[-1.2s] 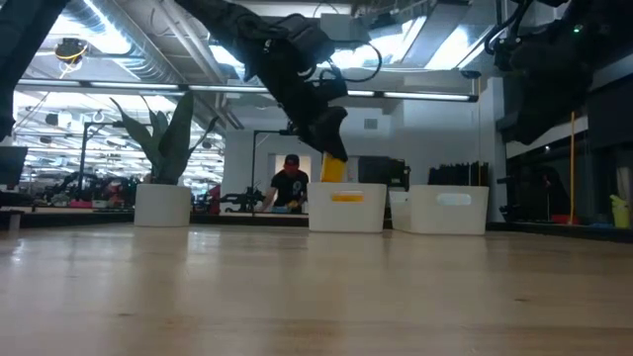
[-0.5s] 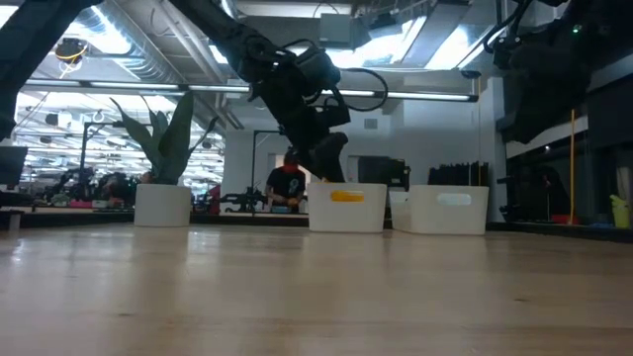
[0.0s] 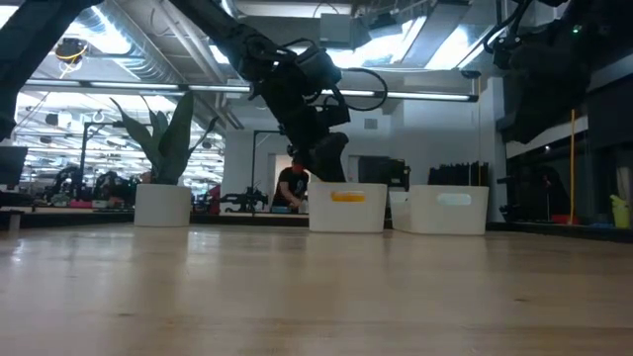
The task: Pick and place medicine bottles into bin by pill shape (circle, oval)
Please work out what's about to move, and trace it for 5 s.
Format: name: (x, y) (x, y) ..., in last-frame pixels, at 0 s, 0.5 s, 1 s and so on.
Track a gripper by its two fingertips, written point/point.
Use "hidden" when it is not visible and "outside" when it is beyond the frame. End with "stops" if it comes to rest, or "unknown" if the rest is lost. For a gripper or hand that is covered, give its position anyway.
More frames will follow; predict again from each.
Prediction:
robot's left gripper: (332, 183)/(343, 187) (315, 104)/(325, 103) (225, 60)/(229, 50) (184, 86)/(188, 72) (176, 104)/(177, 88) (179, 115)/(179, 100) stops
robot's right gripper: (521, 140)/(530, 143) (521, 140)/(530, 143) (521, 140)/(530, 143) (520, 140)/(529, 143) (521, 140)/(528, 143) (523, 141)/(526, 142) (495, 121)/(496, 129) (545, 42)/(514, 68) (561, 58)/(525, 82) stops

